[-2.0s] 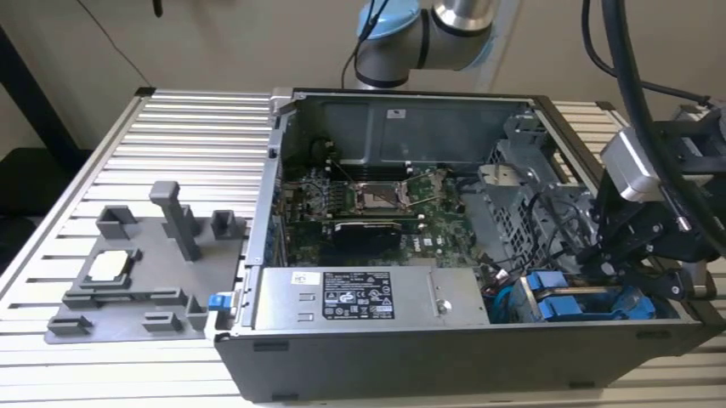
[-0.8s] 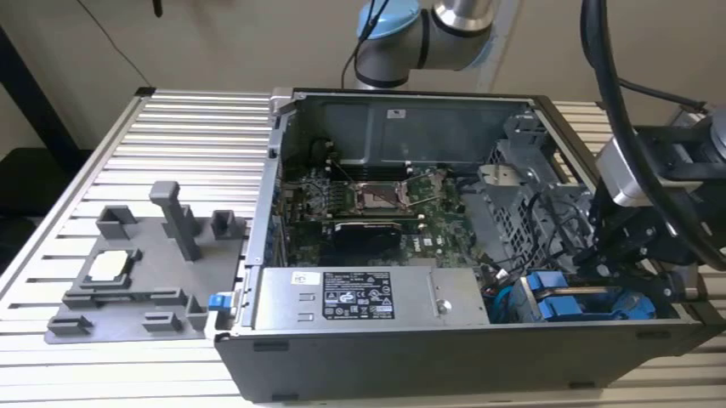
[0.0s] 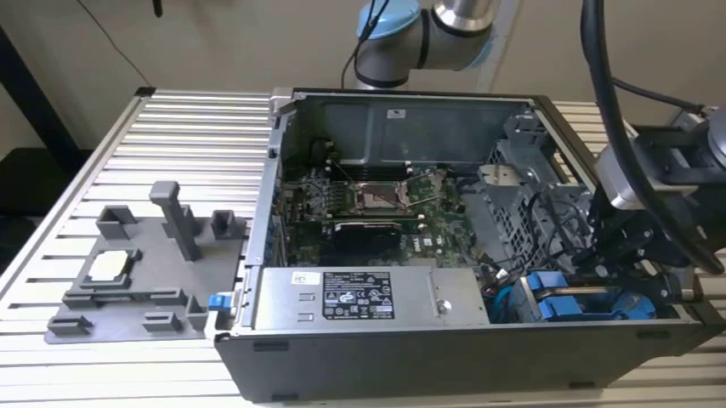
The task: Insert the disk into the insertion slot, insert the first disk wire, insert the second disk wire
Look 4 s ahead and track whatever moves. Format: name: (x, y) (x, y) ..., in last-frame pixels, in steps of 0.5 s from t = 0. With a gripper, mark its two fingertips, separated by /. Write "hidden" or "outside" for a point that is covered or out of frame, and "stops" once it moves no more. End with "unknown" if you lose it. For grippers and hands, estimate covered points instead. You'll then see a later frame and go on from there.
gripper: (580, 266)/(582, 272) (579, 267)/(582, 273) (579, 268)/(581, 274) (578, 270)/(580, 275) (576, 269)/(579, 278) (574, 264)/(581, 282) (575, 262)/(582, 281) (579, 258)/(586, 276) (585, 250)/(592, 269)

